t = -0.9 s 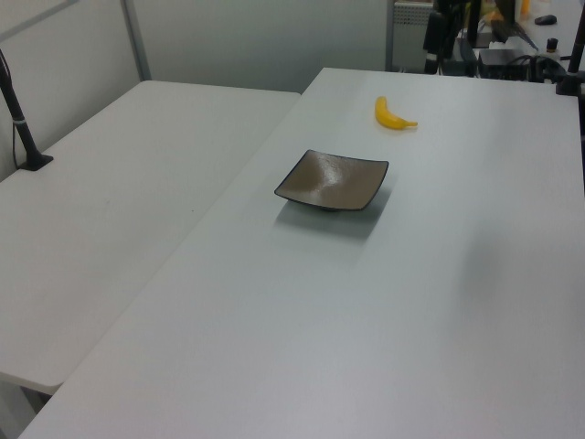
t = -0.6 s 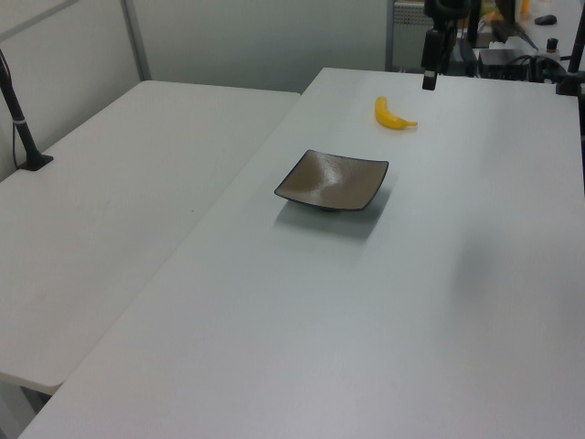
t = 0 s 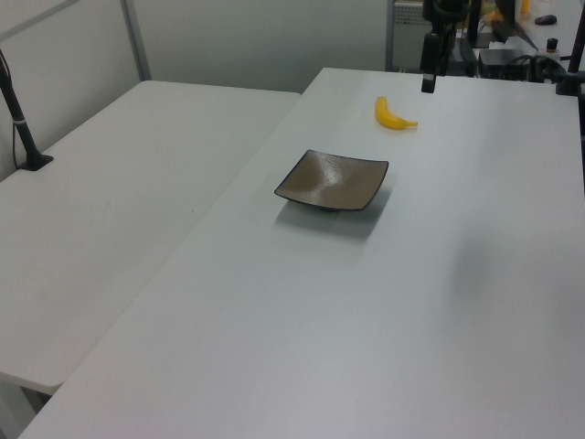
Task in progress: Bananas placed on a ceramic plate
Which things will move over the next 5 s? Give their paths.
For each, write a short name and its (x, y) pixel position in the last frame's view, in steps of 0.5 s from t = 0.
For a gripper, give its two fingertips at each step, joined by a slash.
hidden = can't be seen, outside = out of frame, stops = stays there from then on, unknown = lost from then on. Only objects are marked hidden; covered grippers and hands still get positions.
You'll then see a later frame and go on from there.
gripper: (439, 76)/(427, 92) (431, 85)/(421, 101) (408, 63)/(391, 76) (406, 46)/(381, 55) (408, 43)/(378, 44) (406, 58)/(376, 58) (404, 79)/(376, 78) (405, 96)/(378, 96) (400, 106)/(374, 105) (394, 108)/(375, 108) (389, 108)/(380, 109)

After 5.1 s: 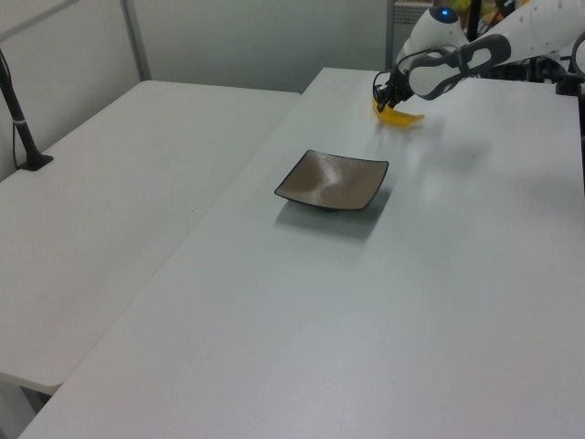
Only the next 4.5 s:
yellow banana: (394, 115) (391, 107) (378, 66) (370, 60) (358, 106) (344, 152) (337, 178) (337, 188) (340, 187) (342, 187)
gripper: (389, 108)/(380, 109) (386, 101)/(378, 102) (373, 59)/(364, 60) (361, 53)/(351, 54) (348, 105)/(338, 108) (332, 150)/(322, 153) (328, 170)/(319, 173) (336, 151)/(311, 159) (392, 70)/(362, 80) (455, 56)/(432, 71)

